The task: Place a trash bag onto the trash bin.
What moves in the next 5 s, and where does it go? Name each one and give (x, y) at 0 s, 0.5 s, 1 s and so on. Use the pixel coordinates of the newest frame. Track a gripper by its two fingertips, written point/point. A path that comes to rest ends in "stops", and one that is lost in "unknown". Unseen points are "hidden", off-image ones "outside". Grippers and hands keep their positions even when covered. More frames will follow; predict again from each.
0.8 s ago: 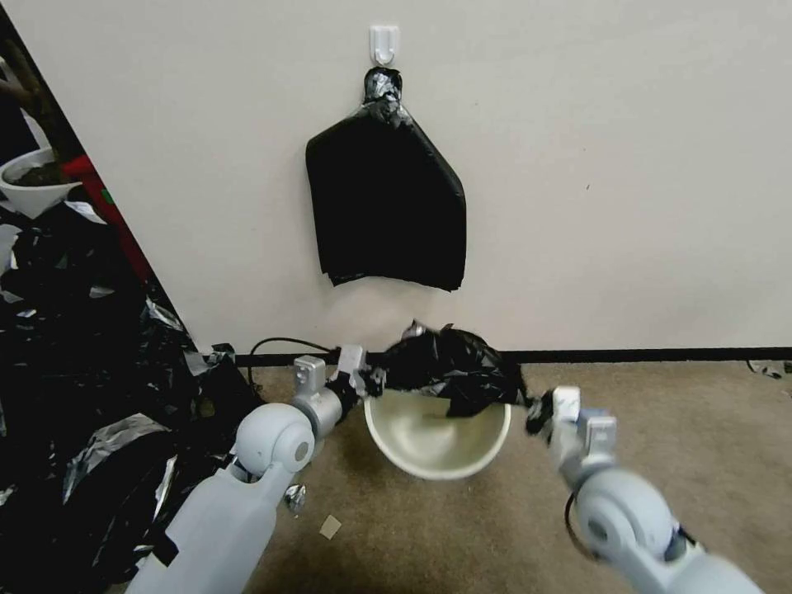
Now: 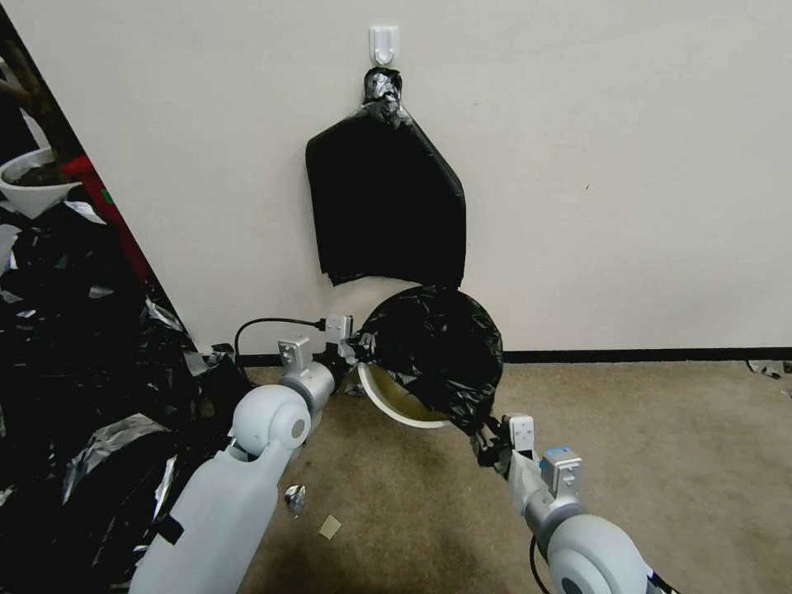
black trash bag: (437, 355) (437, 351) (440, 351) (441, 351) (448, 350) (455, 353) (451, 366) (456, 380) (461, 394) (469, 406) (480, 415)
white trash bin: (428, 360) (428, 353) (433, 353) (436, 352) (446, 351) (455, 354) (451, 366) (456, 381) (461, 396) (468, 408) (479, 417)
robot's left gripper: (379, 324)/(381, 324) (378, 320)/(380, 320) (382, 323)/(384, 323) (383, 321)/(385, 321) (392, 322)/(394, 322) (400, 334)/(402, 334) (390, 327)/(392, 327) (398, 351)/(400, 351) (404, 360)/(406, 360) (420, 364)/(421, 365) (428, 364)/(430, 365)
robot's right gripper: (482, 419)/(466, 421) (501, 428)/(451, 440) (491, 397)/(442, 419) (471, 404)/(451, 413) (414, 434)/(414, 434) (473, 404)/(473, 405) (444, 461)/(439, 494) (456, 348)/(428, 368) (466, 372)/(463, 371) (464, 399)/(464, 399) (486, 398)/(486, 398)

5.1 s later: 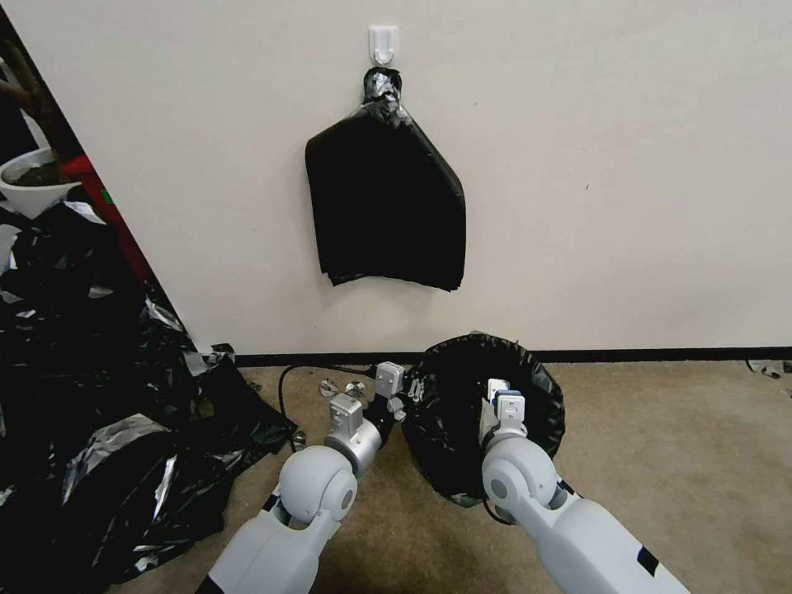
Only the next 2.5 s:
black trash bag: (483, 417) (469, 423) (456, 428) (440, 433) (423, 437) (412, 439)
white trash bin: (481, 418) (468, 424) (456, 430) (440, 434) (423, 437) (412, 439)
robot's left gripper: (430, 364)/(431, 365) (438, 364)/(440, 365) (415, 369)/(417, 370) (368, 406)/(373, 405) (328, 374)/(359, 368) (252, 278)/(308, 282)
robot's right gripper: (480, 394)/(480, 394) (467, 406)/(466, 406) (454, 406)/(449, 407) (478, 327)/(440, 341) (540, 327)/(483, 331) (646, 315)/(575, 307)

